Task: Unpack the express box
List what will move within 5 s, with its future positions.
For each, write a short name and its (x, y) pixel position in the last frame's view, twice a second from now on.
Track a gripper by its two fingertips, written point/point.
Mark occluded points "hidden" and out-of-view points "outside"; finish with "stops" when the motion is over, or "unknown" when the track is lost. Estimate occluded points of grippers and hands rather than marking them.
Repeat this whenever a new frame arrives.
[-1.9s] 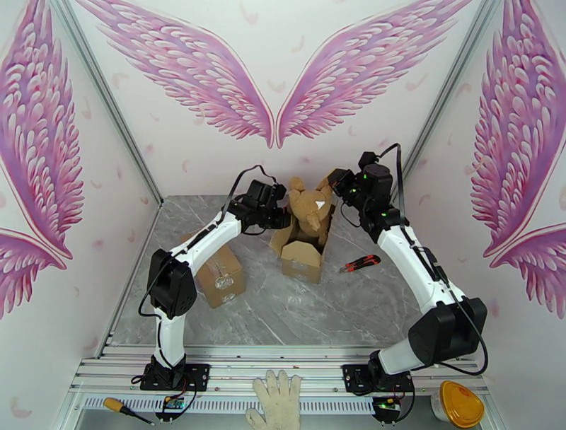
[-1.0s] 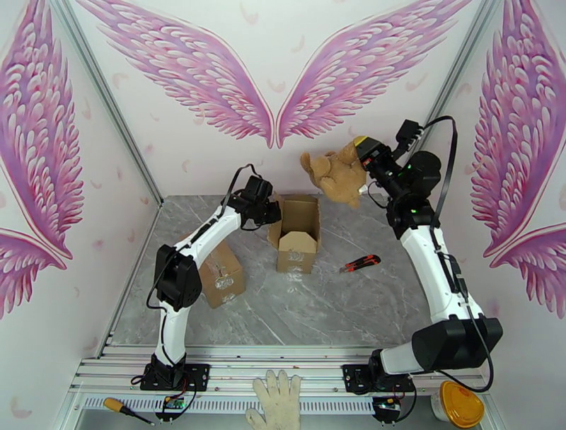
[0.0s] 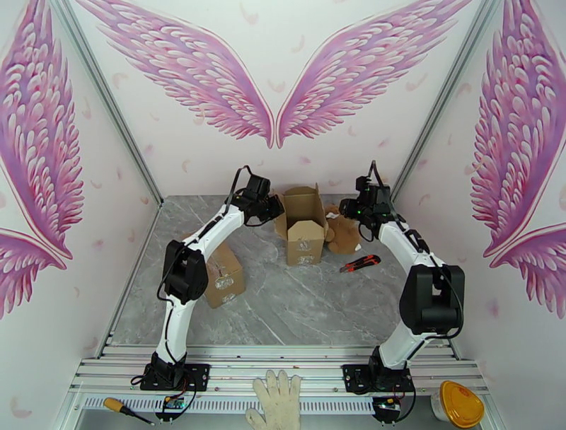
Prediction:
cardboard box with raised flaps: (303, 226) (304, 226) (304, 226) (305, 219) (307, 211) stops
taped cardboard box: (214, 266) (214, 266) (214, 266) (221, 266) (228, 266) (240, 269) (246, 271) (254, 273) (259, 274) stops
left gripper: (283, 204)/(284, 208) (292, 196)/(293, 203) (210, 188)/(212, 194) (217, 207)/(219, 213) (224, 227)/(225, 232) (241, 235)/(242, 239) (244, 249)/(245, 253) (250, 259)/(250, 263) (256, 259)/(256, 263) (255, 259)/(255, 263) (255, 264)/(255, 268)
right gripper: (339, 211)/(341, 205) (341, 205)/(343, 196) (296, 252)/(297, 247) (297, 245)/(298, 240) (299, 238)/(300, 233) (332, 255)/(335, 249) (361, 268)/(359, 258) (369, 263)/(362, 249) (370, 260)/(361, 243) (371, 264)/(361, 245) (370, 272)/(358, 252)

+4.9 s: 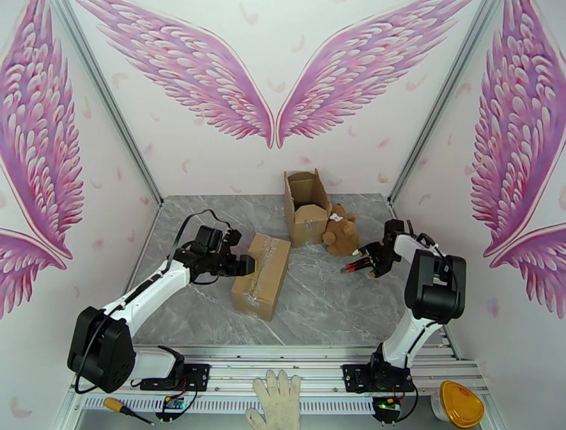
red and black utility knife: (361, 264) (362, 265) (363, 267) (363, 260) (361, 235) (341, 215) (341, 213) (341, 214) (341, 215) (341, 214) (339, 222)
left gripper: (255, 264)/(255, 268) (257, 265)/(257, 269) (259, 265)/(259, 270) (257, 252)/(257, 256) (287, 221)/(284, 228) (333, 226)/(329, 234) (334, 230)/(331, 234) (334, 230)/(331, 234) (336, 231)/(334, 235) (338, 231)/(335, 235) (316, 225)/(313, 230)
right gripper: (371, 272)/(357, 252) (370, 270)/(359, 253) (370, 268)/(360, 254) (367, 259)/(361, 251) (365, 235)/(361, 230) (341, 218)/(337, 214) (340, 217)/(337, 211) (339, 221)/(334, 210) (336, 222)/(331, 210) (334, 221)/(330, 211) (333, 225)/(330, 217)

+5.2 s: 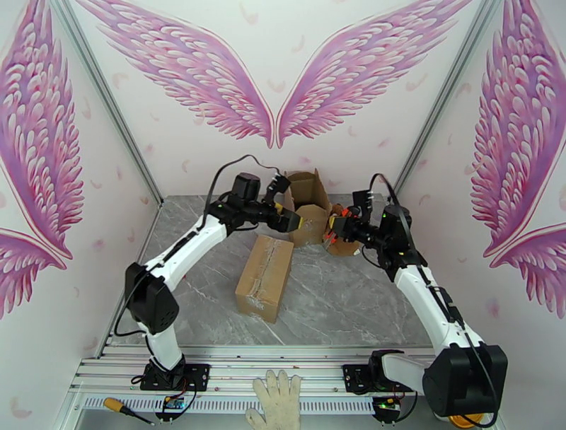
taped cardboard box: (265, 278) (265, 278) (268, 274) (270, 270) (272, 268) (272, 268) (272, 268) (272, 268) (273, 267) stops
red and black utility knife: (338, 227) (305, 257) (293, 240) (282, 224) (272, 207) (258, 217) (251, 222) (250, 222) (251, 226) (255, 232) (259, 239)
left gripper: (302, 221)/(298, 226) (253, 252)/(253, 257) (249, 251)/(249, 256) (246, 251)/(246, 255) (244, 242)/(244, 247) (246, 237)/(246, 242) stops
right gripper: (333, 227)/(331, 220) (301, 257)/(302, 252) (289, 242)/(291, 238) (276, 227)/(280, 223) (266, 210)/(271, 206) (250, 216)/(255, 213) (243, 219)/(248, 216) (241, 219)/(247, 216) (243, 222)/(248, 219) (247, 226)/(252, 223) (251, 234)/(256, 231)

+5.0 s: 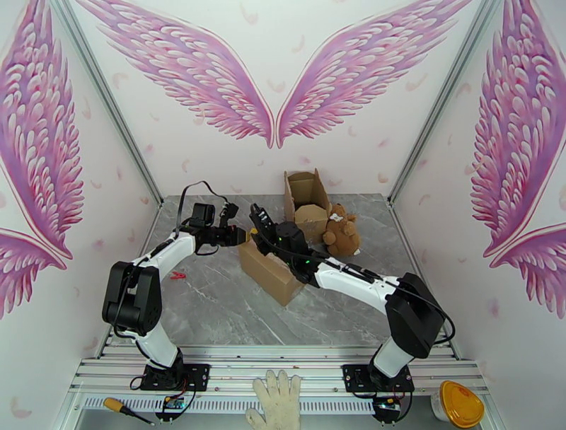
taped cardboard box: (276, 265) (277, 265) (278, 265) (279, 265) (278, 264) (277, 261) (275, 259) (271, 259) (266, 262) stops
red and black utility knife: (259, 239) (265, 245) (275, 250) (285, 255) (295, 257) (305, 258) (314, 260) (319, 254) (320, 243) stops
left gripper: (248, 235)/(248, 240) (249, 235)/(249, 240) (251, 235)/(251, 240) (253, 235)/(253, 240) (252, 236)/(252, 240) (249, 236)/(249, 241) (246, 237)/(246, 241) (244, 235)/(251, 248) (243, 232)/(260, 259) (256, 236)/(268, 270) (275, 244)/(275, 280)
right gripper: (251, 234)/(256, 231) (257, 239)/(263, 236) (267, 244)/(273, 241) (277, 248)/(283, 246) (288, 251)/(293, 249) (298, 253)/(304, 250) (309, 254)/(314, 252) (314, 250)/(317, 247) (316, 243)/(315, 237) stops

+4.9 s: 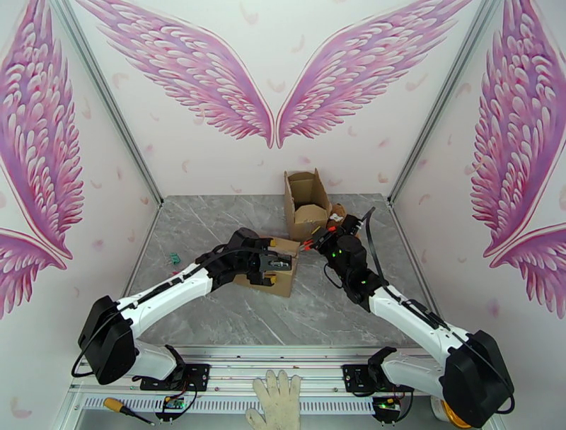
taped cardboard box: (264, 264) (265, 262) (267, 260) (268, 257) (271, 254) (272, 253) (272, 253) (271, 251) (271, 249) (271, 248) (268, 244)
red and black utility knife: (318, 239) (320, 240) (321, 240) (321, 239) (322, 242) (324, 241) (323, 238) (323, 239) (321, 241) (317, 242) (315, 251)
left gripper: (274, 243)/(274, 280) (276, 243)/(277, 278) (278, 241)/(279, 277) (280, 243)/(281, 277) (280, 243)/(281, 274) (280, 243)/(281, 272) (280, 242)/(281, 272) (282, 240)/(284, 270) (282, 240)/(286, 270) (282, 241)/(282, 270) (276, 234)/(276, 263)
right gripper: (317, 239)/(314, 233) (319, 240)/(316, 233) (321, 240)/(318, 233) (320, 239)/(317, 233) (321, 242)/(318, 235) (323, 240)/(320, 233) (324, 238)/(321, 231) (323, 238)/(321, 231) (322, 240)/(320, 232) (318, 243)/(314, 233) (317, 252)/(311, 242)

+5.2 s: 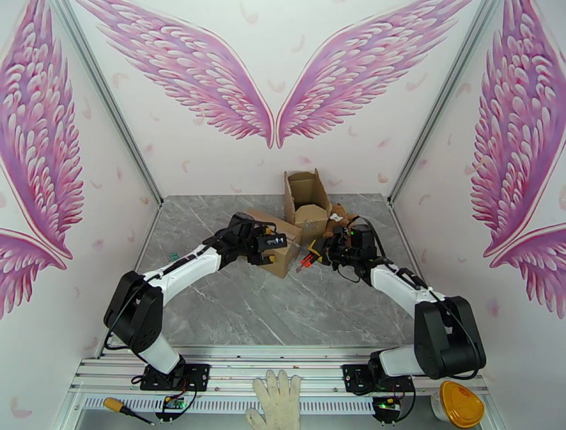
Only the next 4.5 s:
taped cardboard box: (267, 242) (266, 242) (266, 242) (259, 246) (250, 251) (249, 252) (248, 253) (249, 256) (244, 257) (239, 259)
red and black utility knife: (314, 256) (325, 233) (304, 241) (291, 232) (287, 230) (290, 242) (271, 237) (268, 223) (280, 226) (292, 228)
left gripper: (272, 230)/(273, 259) (259, 212)/(272, 242) (248, 211)/(248, 216) (241, 230)/(242, 234) (229, 231)/(230, 236) (242, 217)/(242, 221) (242, 239)/(242, 243) (241, 251)/(244, 258) (228, 237)/(238, 251) (215, 223)/(233, 243)
right gripper: (317, 256)/(310, 247) (325, 234)/(322, 226) (298, 241)/(301, 235) (284, 236)/(287, 231) (280, 234)/(283, 229) (282, 245)/(286, 241) (264, 241)/(267, 237) (260, 225)/(265, 222) (272, 227)/(276, 223) (284, 229)/(287, 225)

